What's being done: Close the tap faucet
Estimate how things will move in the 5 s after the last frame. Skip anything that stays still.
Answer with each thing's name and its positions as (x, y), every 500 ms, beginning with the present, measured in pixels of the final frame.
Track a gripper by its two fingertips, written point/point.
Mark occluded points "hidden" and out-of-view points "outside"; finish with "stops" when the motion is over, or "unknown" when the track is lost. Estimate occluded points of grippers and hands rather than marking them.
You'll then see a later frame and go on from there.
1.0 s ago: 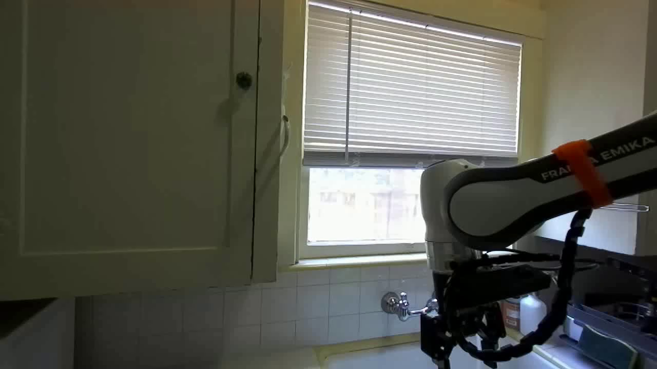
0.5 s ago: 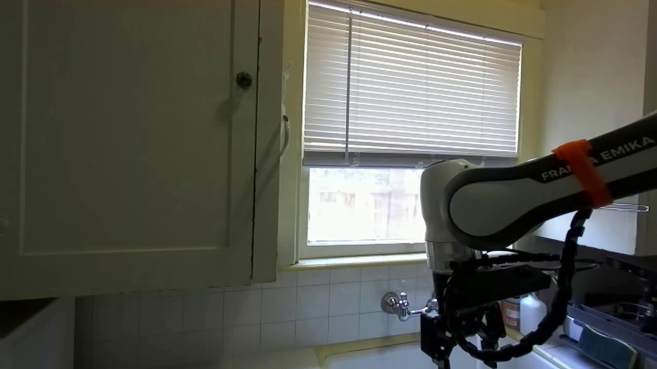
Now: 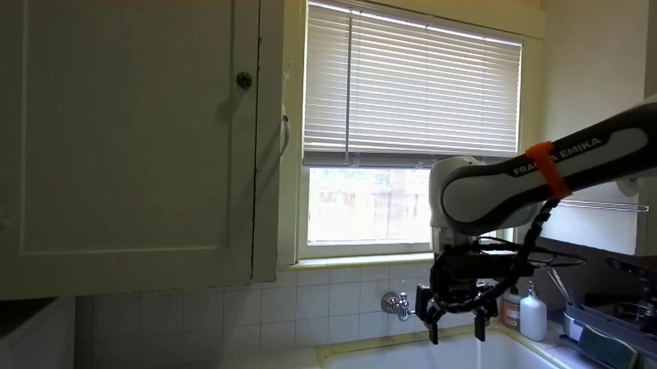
gripper: (479, 339)/(437, 343) (464, 305)/(436, 301) (449, 281)/(444, 280) (456, 282)/(456, 282) (462, 287)/(462, 287) (463, 287)/(462, 287) (468, 296)/(467, 296) (470, 302)/(470, 302) stops

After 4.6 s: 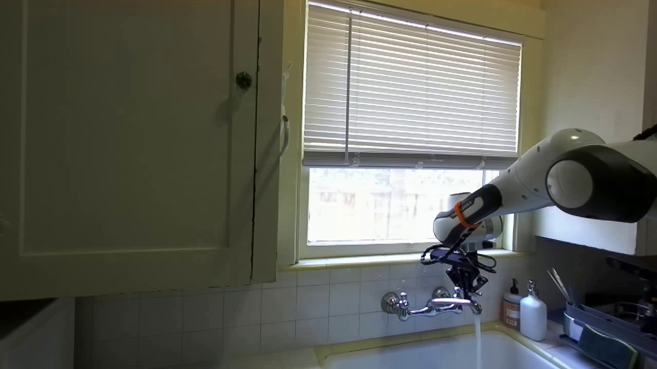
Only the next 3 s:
gripper: (469, 301)/(469, 301) (470, 301)/(470, 301) (475, 301)/(475, 301) (480, 288)/(480, 288) (476, 270)/(460, 268) (481, 257)/(450, 254) (487, 259)/(457, 257)

